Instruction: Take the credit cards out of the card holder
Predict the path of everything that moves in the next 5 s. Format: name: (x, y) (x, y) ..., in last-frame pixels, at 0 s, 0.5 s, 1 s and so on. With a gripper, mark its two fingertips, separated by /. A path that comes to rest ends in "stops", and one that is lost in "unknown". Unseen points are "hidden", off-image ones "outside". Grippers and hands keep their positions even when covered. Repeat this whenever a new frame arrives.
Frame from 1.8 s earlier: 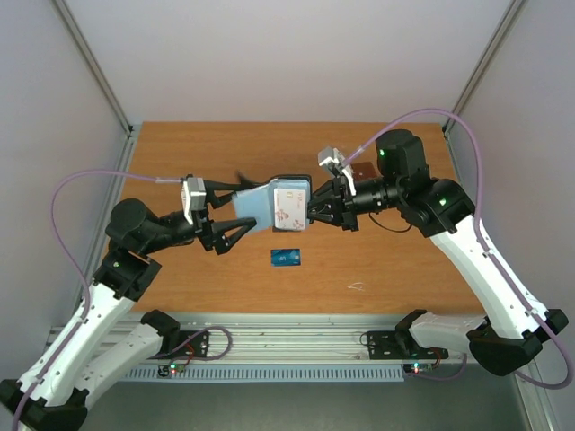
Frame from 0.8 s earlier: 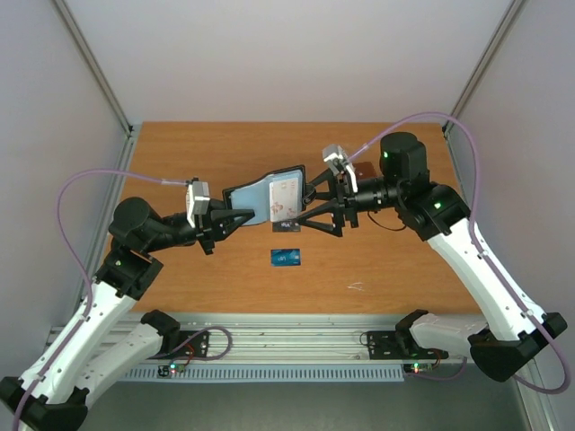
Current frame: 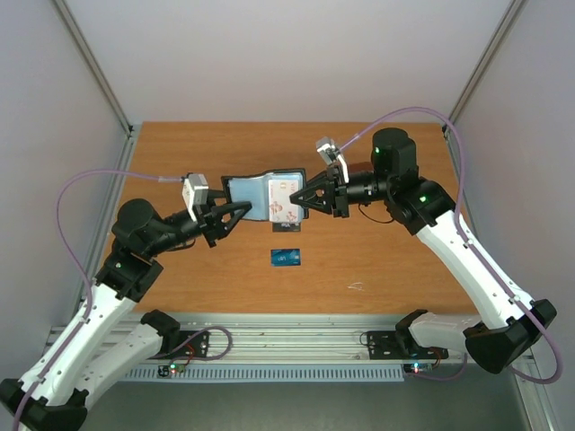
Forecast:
black card holder with blue sleeves: (266, 196) (289, 183) (264, 200) (257, 206) (256, 206) (261, 204) (268, 202) (275, 201) (275, 200) (265, 201) (266, 201)
white card with red pattern: (284, 201) (301, 186) (275, 204) (269, 211) (269, 211) (273, 208) (278, 205) (279, 203) (275, 203) (272, 203) (269, 203)
robot's left gripper: (244, 192)/(250, 202) (233, 187)/(241, 193) (257, 199)/(261, 207) (257, 201)/(260, 211) (259, 205)/(259, 205) (258, 208)/(258, 208) (252, 201)/(252, 201) (257, 201)/(259, 206) (266, 202)/(267, 207) (265, 204)/(265, 204) (261, 204)/(261, 204)
robot's right gripper: (291, 199)/(291, 197) (301, 184)/(303, 182) (271, 205)/(272, 202) (271, 211)/(272, 208) (273, 211)/(273, 208) (278, 212)/(279, 203) (288, 204)/(289, 202) (289, 203)/(289, 200) (285, 201)/(285, 199) (285, 202)/(285, 198) (290, 202)/(290, 199)

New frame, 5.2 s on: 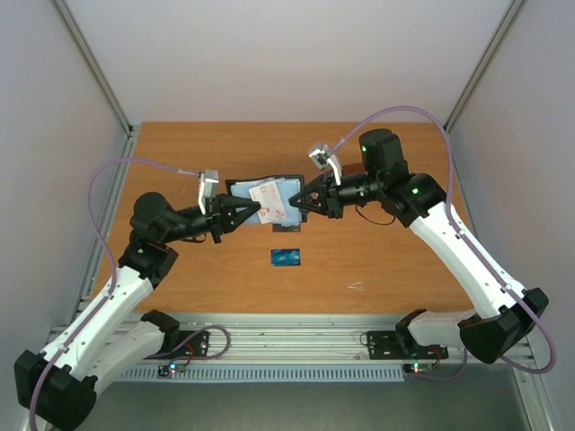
black card holder with blue sleeves: (266, 200) (317, 185) (337, 178) (334, 175) (334, 175) (332, 174) (329, 174) (328, 173) (326, 170) (327, 174) (325, 175)
white card with red pattern: (268, 202) (233, 212) (225, 221) (244, 228) (251, 227) (251, 226) (245, 223) stops
robot's left gripper: (259, 202)/(259, 202) (224, 192)/(224, 192) (216, 235)/(216, 235) (246, 238)/(246, 238) (249, 232)/(249, 232) (247, 231)/(247, 231) (243, 234)/(243, 228) (243, 238)/(243, 229) (230, 209)/(238, 198) (251, 193)/(262, 191) (256, 208)/(266, 207)
robot's right gripper: (291, 200)/(291, 198) (340, 178)/(342, 177) (346, 181)/(348, 181) (342, 175)/(344, 174) (342, 175)/(344, 174) (341, 175)/(343, 174) (338, 174)/(340, 173) (339, 173)/(340, 172) (338, 171)/(340, 170) (339, 174)/(341, 172) (339, 176)/(341, 174)

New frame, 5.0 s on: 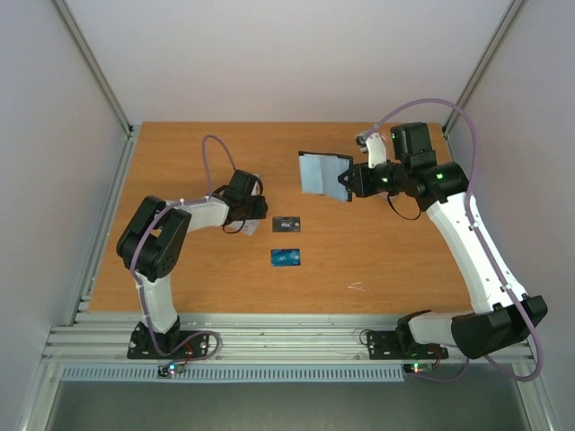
black card holder with blue sleeves: (325, 175) (328, 178) (328, 179) (331, 179) (333, 179) (333, 180) (332, 181) (319, 183) (297, 191) (274, 206) (272, 201)
robot's left gripper: (256, 208)/(267, 207) (259, 203)/(269, 204) (247, 232)/(248, 241) (247, 240)/(247, 246) (252, 236)/(252, 240) (254, 230)/(254, 233) (255, 226)/(255, 228) (265, 187)/(270, 211) (262, 188)/(272, 215) (265, 206)/(266, 207) (262, 204)/(262, 205)
robot's right gripper: (339, 176)/(341, 174) (342, 178)/(344, 177) (342, 179)/(344, 177) (347, 179)/(348, 177) (347, 180)/(349, 178) (348, 181)/(349, 179) (348, 182)/(349, 180) (335, 182)/(336, 181) (315, 194)/(316, 191) (290, 205)/(291, 198) (284, 217)/(291, 179)

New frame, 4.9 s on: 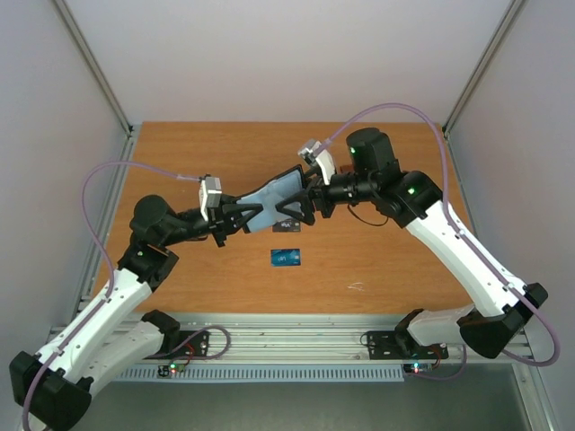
robot's left gripper: (263, 204)/(263, 205) (262, 206)/(262, 207) (263, 208)/(263, 209) (263, 208)/(263, 209) (262, 207)/(262, 208) (260, 200)/(260, 200) (258, 195)/(258, 196) (258, 195)/(258, 195) stops
robot's right gripper: (279, 213)/(287, 177) (304, 209)/(311, 168) (306, 206)/(311, 177) (306, 202)/(309, 182) (286, 212)/(288, 186) (275, 212)/(276, 194) (279, 222)/(282, 191) (287, 220)/(292, 189) (278, 220)/(282, 191) stops

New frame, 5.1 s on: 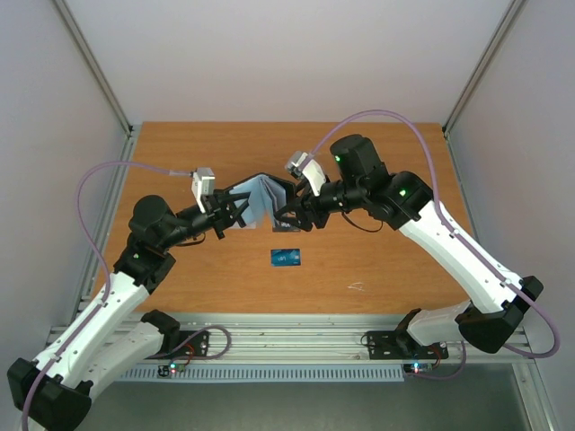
black card holder with blue sleeves: (262, 198) (264, 199) (281, 178) (283, 186) (271, 200) (273, 204) (275, 205) (263, 204) stops
robot's left gripper: (254, 193)/(254, 194) (255, 196)/(255, 196) (231, 185)/(243, 188) (239, 189)/(252, 196) (232, 188)/(248, 200) (237, 192)/(248, 207) (244, 197)/(251, 210) (259, 205)/(263, 217) (256, 203)/(256, 204) (258, 208)/(258, 209) (259, 214)/(259, 215)
robot's right gripper: (276, 219)/(280, 195) (276, 202)/(277, 196) (307, 175)/(309, 174) (294, 192)/(295, 191) (282, 209)/(283, 207) (290, 208)/(290, 206) (293, 211)/(294, 209) (280, 207)/(280, 205) (285, 214)/(287, 193) (288, 216)/(291, 185) (293, 203)/(294, 182)

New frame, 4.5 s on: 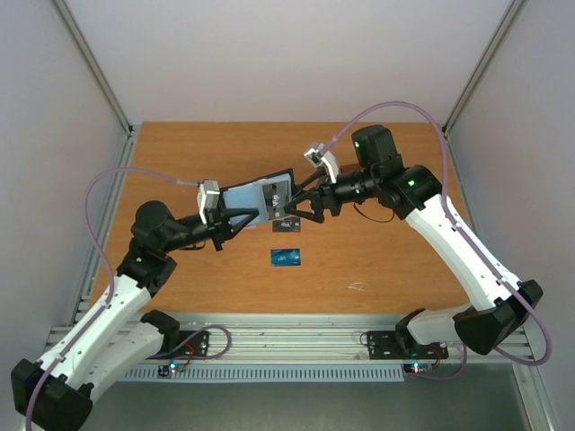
black card holder with blue sleeves: (259, 198) (260, 202) (266, 203) (298, 190) (270, 199) (255, 207) (254, 207) (250, 198) (253, 198) (256, 198) (259, 198)
dark grey VIP card: (277, 200) (277, 205) (281, 207) (301, 193) (277, 203) (266, 211) (264, 213) (261, 205) (265, 204) (268, 204) (271, 204)
robot's left gripper: (258, 209)/(258, 210) (259, 214)/(259, 215) (259, 214)/(259, 215) (211, 196)/(222, 197) (258, 202)/(261, 207) (253, 198)/(257, 205) (254, 200)/(258, 209) (254, 202)/(255, 208) (256, 204)/(256, 204) stops
robot's right gripper: (288, 214)/(291, 184) (293, 203)/(293, 183) (287, 204)/(286, 203) (306, 190)/(307, 189) (279, 196)/(280, 194) (273, 208)/(273, 206) (273, 210)/(273, 208) (272, 202)/(272, 200) (275, 202)/(275, 200) (275, 196)/(276, 194) (287, 201)/(287, 198)

